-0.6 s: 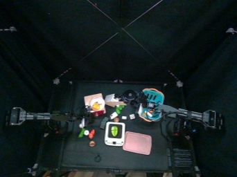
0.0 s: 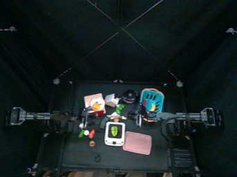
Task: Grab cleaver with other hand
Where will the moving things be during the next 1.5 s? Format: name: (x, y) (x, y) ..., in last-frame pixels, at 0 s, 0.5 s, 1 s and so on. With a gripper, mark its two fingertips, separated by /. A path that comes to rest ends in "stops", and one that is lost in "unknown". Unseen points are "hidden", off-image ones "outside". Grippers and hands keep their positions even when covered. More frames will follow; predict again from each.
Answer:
toy cleaver: (116, 117) (112, 120) stops
robot's left gripper: (99, 118)/(98, 126) (103, 118)/(102, 126) (105, 118)/(103, 126) (105, 118)/(104, 126)

